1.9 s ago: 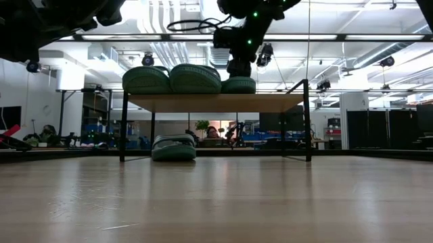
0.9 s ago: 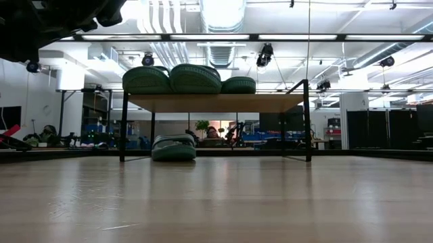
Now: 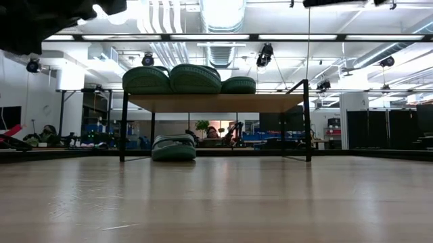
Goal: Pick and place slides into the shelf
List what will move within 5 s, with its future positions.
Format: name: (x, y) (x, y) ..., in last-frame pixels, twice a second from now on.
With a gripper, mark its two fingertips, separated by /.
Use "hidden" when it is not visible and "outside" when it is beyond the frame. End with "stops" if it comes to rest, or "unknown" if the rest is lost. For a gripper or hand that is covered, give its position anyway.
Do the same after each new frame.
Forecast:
robot's left gripper: outside (198, 21)/(197, 26) (202, 15)/(201, 27) (202, 75)/(200, 93) (185, 106)/(184, 123) (174, 125)/(174, 141) (173, 131)/(174, 147) (172, 139)/(172, 155) (170, 152)/(168, 168) (171, 145)/(167, 159) (158, 82)/(155, 85)
robot's right gripper: (303, 4)/(305, 1) outside outside (346, 4)/(347, 3) (346, 4)/(347, 4) (346, 5)/(347, 4) (346, 6)/(347, 5) (346, 7)/(347, 6) stops

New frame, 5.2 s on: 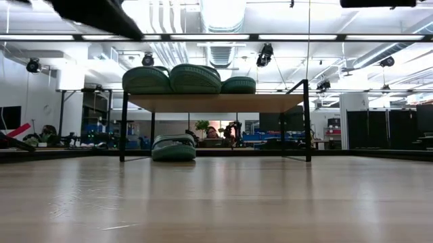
robot's left gripper: (143, 40)/(143, 40) outside outside outside outside outside outside outside outside outside outside
robot's right gripper: (341, 4)/(340, 3) (280, 15)/(277, 9) (197, 96)/(196, 75) (171, 128)/(175, 109) (176, 144)/(180, 126) (172, 146)/(176, 129) (180, 151)/(183, 134) (177, 156)/(181, 142) (177, 156)/(181, 143) (180, 157)/(184, 145) (179, 159)/(183, 148)

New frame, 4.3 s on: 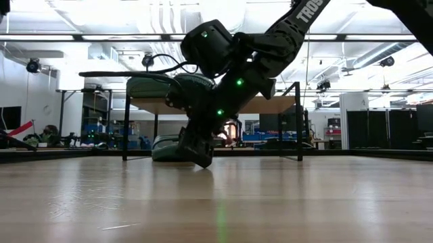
green slide sandal: (174, 148) (174, 148) (174, 148) (173, 148) (172, 148) (179, 148) (218, 145) (276, 141) (313, 138) (321, 138) (330, 153)
robot's right gripper: (180, 156)/(184, 143) (181, 157)/(185, 145) (180, 158)/(184, 150) (181, 155)/(181, 155) (176, 155)/(176, 155) (185, 155)/(185, 155) (232, 123)/(232, 123) (299, 107)/(299, 107) (368, 107)/(368, 107) (371, 108)/(371, 108) (391, 113)/(372, 109)

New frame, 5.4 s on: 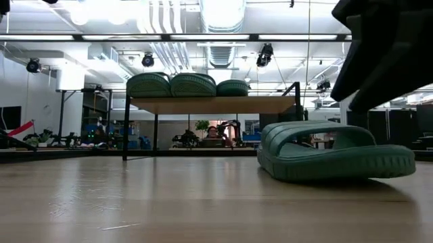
green slide sandal: (330, 153) (329, 153) (324, 147) (318, 117) (310, 56) (233, 13) hidden hidden hidden hidden hidden
robot's right gripper: (353, 106)/(337, 97) (325, 136)/(314, 119) (314, 140)/(308, 128) (303, 104)/(303, 104) (320, 15)/(320, 15) outside outside outside outside outside outside

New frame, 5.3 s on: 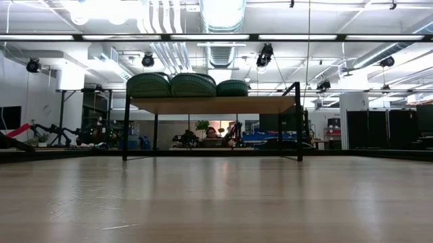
green slide sandal: hidden hidden hidden hidden (191, 5) (206, 16) (212, 25) (217, 23) (226, 25) (231, 24) (234, 22)
robot's left gripper: outside outside outside outside outside (169, 8)/(170, 11) (178, 23)/(179, 26) (177, 21)/(178, 24) (188, 21)/(189, 24) (189, 21)/(189, 25) (195, 20)/(195, 23)
robot's right gripper: outside outside outside outside outside outside outside outside outside (282, 22)/(278, 11) (277, 32)/(275, 19)

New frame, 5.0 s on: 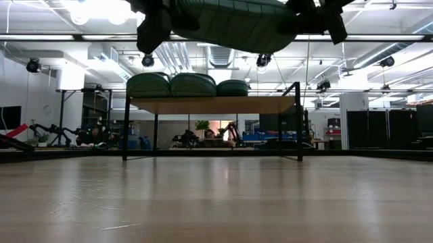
green slide sandal: (234, 22) (235, 20) (252, 15) (268, 10) (280, 7) (281, 9) (281, 11) (281, 11) (282, 10) (274, 14) (269, 17)
robot's left gripper: (195, 20)/(195, 23) (194, 20)/(194, 23) (187, 4)/(191, 18) outside outside outside outside outside outside outside outside
robot's right gripper: (277, 32)/(275, 19) (276, 24)/(275, 22) (279, 27)/(279, 25) outside outside (296, 2)/(295, 1) (297, 4)/(296, 3) (298, 4)/(296, 3) (297, 3)/(296, 2) (297, 6)/(294, 3) (293, 19)/(293, 15)

